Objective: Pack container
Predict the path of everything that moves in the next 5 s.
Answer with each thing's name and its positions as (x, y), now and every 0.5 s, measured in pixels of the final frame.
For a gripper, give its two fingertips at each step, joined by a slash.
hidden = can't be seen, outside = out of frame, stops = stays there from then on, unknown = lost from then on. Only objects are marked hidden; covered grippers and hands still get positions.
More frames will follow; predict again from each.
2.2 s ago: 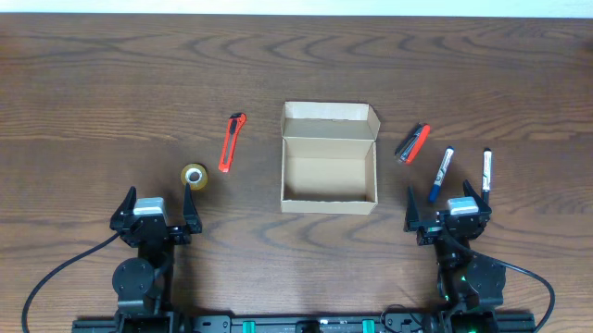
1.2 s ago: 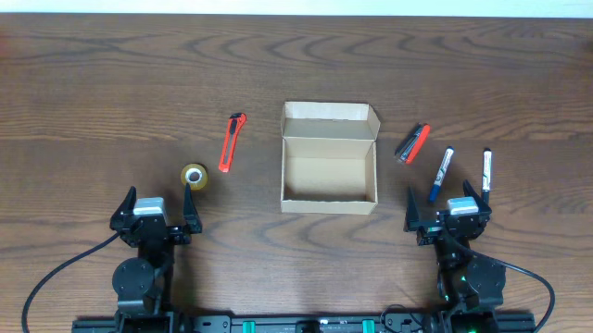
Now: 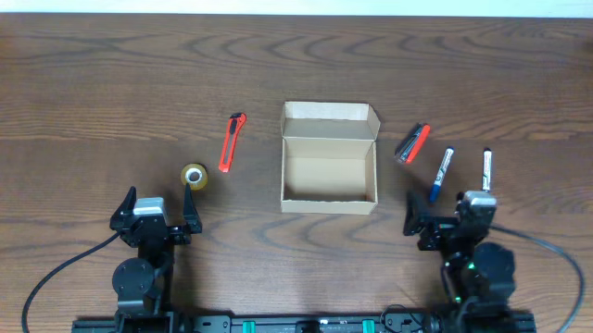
black-capped marker: (486, 178) (486, 178) (486, 178) (486, 178) (486, 178) (486, 178) (486, 178) (485, 176) (468, 135) (438, 86) (391, 118)
robot's right gripper: (413, 193)/(458, 195) (418, 175)/(473, 163) (459, 162)/(512, 174) (470, 163)/(514, 177) (476, 173)/(518, 185) (475, 173)/(513, 182) (475, 174)/(499, 180) (488, 176)/(488, 176) (471, 167)/(471, 167) (412, 62)/(412, 62) (314, 130)/(314, 130)

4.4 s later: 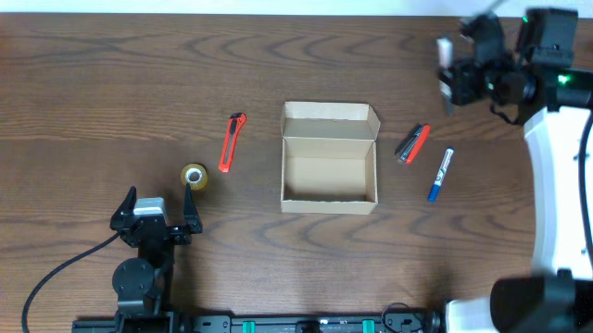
black-capped marker: (448, 80) (400, 111) (353, 143) (328, 163) (334, 165) (331, 173) (331, 182) stops
robot's right gripper: (442, 70)/(442, 70) (314, 116)/(314, 116) (319, 149)/(319, 149) (334, 174)/(334, 174) (333, 165)/(333, 165) (329, 176)/(329, 176) (329, 185)/(329, 182) (324, 168)/(325, 154) (329, 113)/(339, 86) (455, 41)/(492, 41) (514, 63)/(559, 82)

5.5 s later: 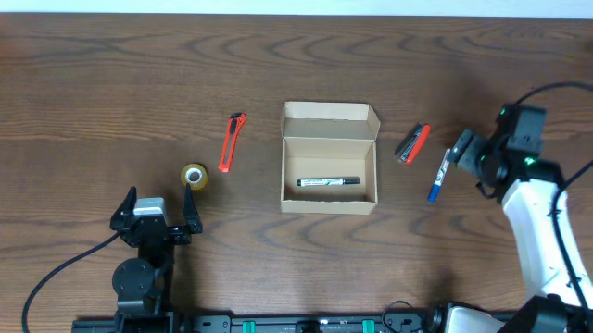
blue-capped marker: (441, 175) (441, 175) (441, 175) (441, 175) (440, 173) (440, 128) (415, 94) (339, 143) (326, 153) (327, 165) (327, 168)
robot's right gripper: (459, 149)/(497, 169) (442, 159)/(470, 178) (433, 159)/(464, 175) (430, 167)/(456, 180) (443, 172)/(444, 172) (448, 157)/(448, 157) (385, 98)/(385, 98) (330, 138)/(330, 138) (321, 152)/(321, 152) (324, 165)/(324, 165) (325, 176)/(327, 163)

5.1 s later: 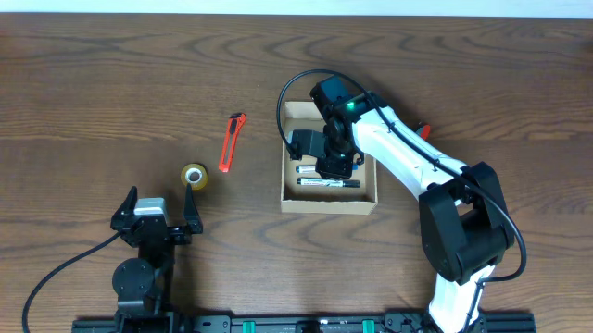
red and black stapler: (413, 143) (413, 143) (413, 143) (413, 143) (413, 143) (413, 143) (413, 143) (413, 145) hidden hidden (401, 45)
robot's right gripper: (325, 174)/(326, 164) (313, 139)/(317, 123) (426, 22)/(444, 19) (438, 91)/(457, 110) (413, 134)/(430, 152) (411, 135)/(432, 154) (407, 142)/(432, 165) (403, 146)/(429, 172) (415, 156)/(415, 157) (409, 149)/(410, 150) (402, 74)/(403, 74)

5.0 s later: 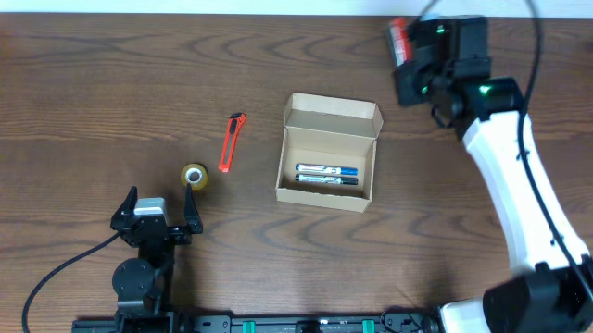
red and black stapler: (401, 45) (337, 127) (335, 142) (324, 154) (312, 167) (314, 166) (313, 162) stops
robot's left gripper: (137, 189)/(187, 187) (137, 189)/(187, 187) (137, 189)/(187, 187) (137, 189)/(187, 187) (137, 189)/(187, 187) (137, 189)/(187, 187) (137, 189)/(187, 187) (138, 190)/(188, 187) (116, 202)/(168, 188) (140, 123)/(191, 117) (142, 130)/(176, 129)
robot's right gripper: (402, 74)/(403, 74) (368, 137)/(369, 135) (357, 151)/(357, 149) (332, 169)/(332, 167) (331, 176)/(332, 172) (330, 181)/(335, 167) (328, 157)/(338, 130) (433, 60)/(491, 56) (488, 92)/(540, 108) (514, 114)/(563, 133) (530, 128)/(574, 154)

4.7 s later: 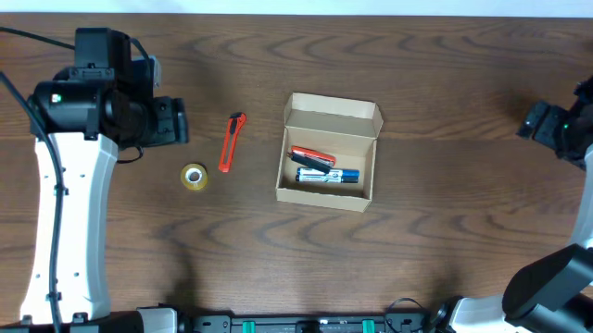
robot's left gripper: (145, 130)/(185, 126) (151, 151)/(184, 149) (161, 180)/(196, 177) (172, 197)/(205, 194) (167, 169)/(200, 165) (150, 178)/(182, 171) (155, 178)/(186, 171) (159, 185)/(191, 178) (167, 183)/(198, 177) (169, 185)/(200, 179) (163, 187)/(193, 182)
robot's right gripper: (526, 126)/(571, 151) (528, 131)/(572, 157) (526, 134)/(570, 160) (525, 136)/(570, 162) stops

